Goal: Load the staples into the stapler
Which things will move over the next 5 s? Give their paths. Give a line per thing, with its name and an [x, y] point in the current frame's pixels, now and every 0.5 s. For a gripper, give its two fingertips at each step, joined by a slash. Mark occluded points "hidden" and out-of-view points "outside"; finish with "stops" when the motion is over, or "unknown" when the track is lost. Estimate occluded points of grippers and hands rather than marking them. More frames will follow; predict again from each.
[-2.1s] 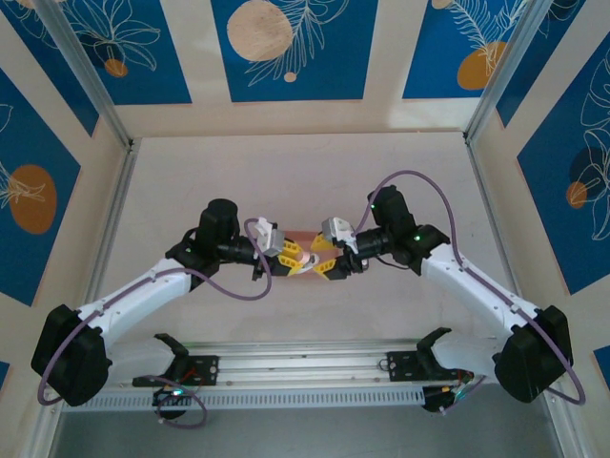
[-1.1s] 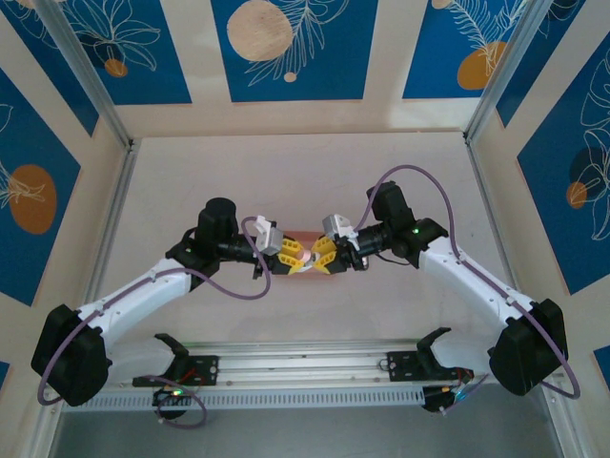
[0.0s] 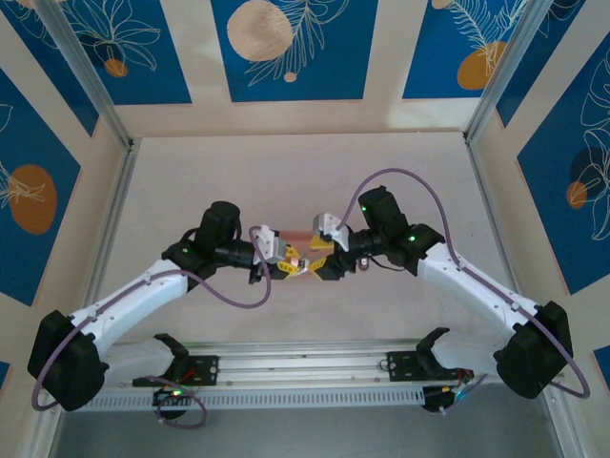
pink and white stapler: [296, 266] [295, 267] [295, 267] [297, 265] [298, 261] [300, 260] [301, 260] [337, 238] [376, 238] [384, 247] [384, 251]
robot's left gripper: [299, 261]/[299, 269] [298, 263]/[297, 271] [298, 262]/[297, 270] [301, 258]/[300, 266] [303, 253]/[303, 261] [306, 253]/[306, 261] [308, 252]/[308, 260] [303, 231]/[307, 258] [295, 225]/[305, 250] stops
robot's right gripper: [309, 268]/[310, 248] [305, 269]/[312, 256] [304, 267]/[312, 259] [313, 271]/[322, 267] [319, 277]/[326, 257] [304, 278]/[307, 253] [298, 270]/[299, 257] [320, 246]/[323, 240] [376, 239]/[382, 240] [379, 251]/[385, 252] [379, 251]/[387, 252]

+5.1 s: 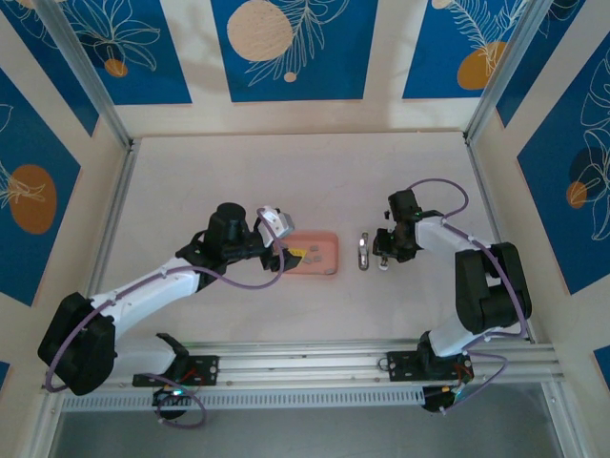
robot's left gripper: [295, 227]/[305, 252] [295, 228]/[306, 252] [294, 228]/[305, 252] [293, 229]/[304, 254] [284, 233]/[299, 256] [261, 234]/[284, 245] [244, 238]/[269, 242] [237, 239]/[263, 240] [228, 239]/[255, 238] stops
robot's right gripper: [379, 251]/[388, 252] [377, 250]/[388, 252] [375, 249]/[385, 250] [379, 248]/[390, 248] [368, 231]/[384, 231] [315, 245]/[331, 241] [305, 253]/[318, 253] [305, 248]/[319, 250] [298, 252]/[309, 254] stops

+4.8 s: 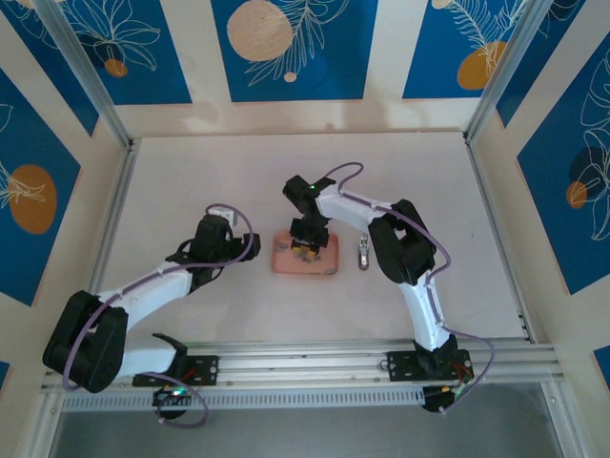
gray staple strip: [302, 255] [304, 254] [306, 246] [340, 273] [360, 296] [364, 302] [364, 302] [364, 302] [364, 302] [365, 302] [365, 279]
robot's left gripper: [228, 239]/[254, 239] [229, 240]/[254, 239] [231, 239]/[257, 240] [244, 235]/[269, 239] [258, 240]/[282, 248] stops
robot's right gripper: [300, 251]/[308, 253] [302, 253]/[308, 254] [303, 246]/[308, 247] [337, 264]/[342, 265] [362, 294]/[366, 295] [361, 298]/[369, 299] [359, 286]/[369, 288] [360, 295]/[369, 296] [360, 298]/[368, 299] [362, 300]/[368, 301] [363, 275]/[367, 275]

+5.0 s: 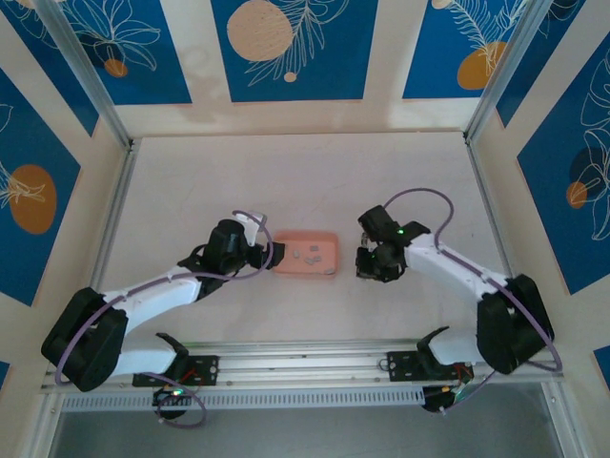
robot's left gripper: [257, 236]/[282, 245] [269, 231]/[292, 242] [270, 232]/[292, 243] [270, 231]/[292, 243] [270, 231]/[292, 243] [270, 232]/[293, 243] [271, 232]/[293, 244] [273, 234]/[294, 247] [278, 235]/[299, 248] [274, 232]/[296, 245] [275, 230]/[297, 244]
robot's right gripper: [363, 274]/[367, 274] [370, 259]/[373, 260] [365, 255]/[368, 255] [362, 255]/[366, 255] [364, 256]/[367, 256] [362, 256]/[366, 256] [363, 253]/[366, 253] [372, 252]/[375, 253] [370, 254]/[373, 255] [376, 259]/[379, 260] [372, 261]/[376, 262]

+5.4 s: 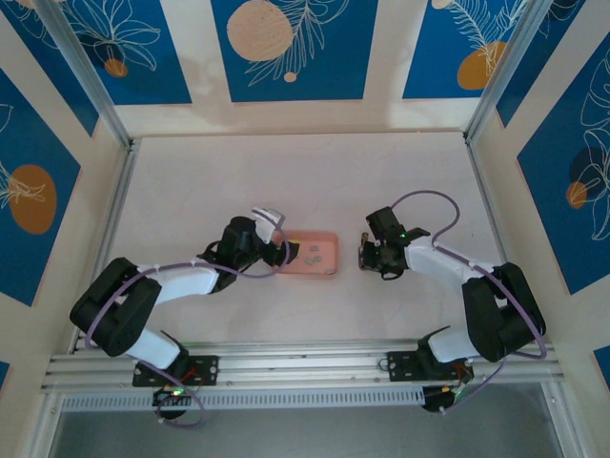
robot's right gripper: [369, 263]/[372, 263] [366, 261]/[369, 261] [364, 250]/[368, 250] [364, 253]/[367, 254] [362, 253]/[366, 254] [362, 255]/[366, 256] [363, 258]/[366, 258] [360, 258]/[368, 259] [365, 248]/[372, 250] [361, 255]/[366, 256] [362, 259]/[366, 260]

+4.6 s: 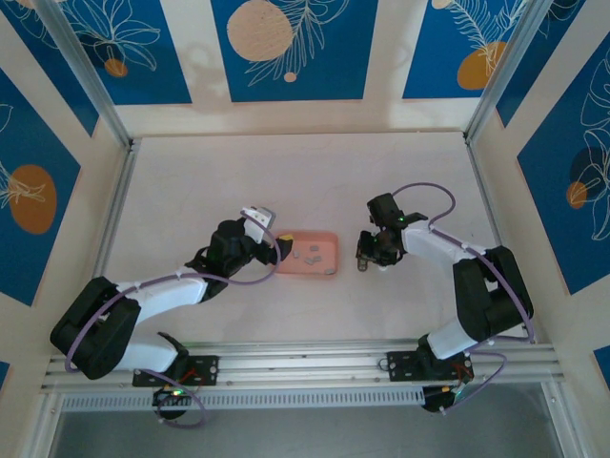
robot's left gripper: [265, 221]/[290, 236] [265, 221]/[290, 236] [252, 215]/[279, 226] [233, 219]/[263, 225] [223, 223]/[253, 226] [223, 224]/[252, 227] [223, 224]/[252, 227] [222, 223]/[252, 227] [229, 219]/[257, 226] [247, 222]/[274, 233] [257, 224]/[283, 237]
robot's right gripper: [362, 256]/[366, 257] [361, 260]/[365, 261] [335, 237]/[344, 237] [308, 247]/[318, 245] [301, 256]/[310, 250] [303, 259]/[311, 254] [305, 262]/[312, 257] [307, 261]/[313, 257] [306, 251]/[312, 248] [321, 238]/[327, 237] [346, 228]/[352, 229]

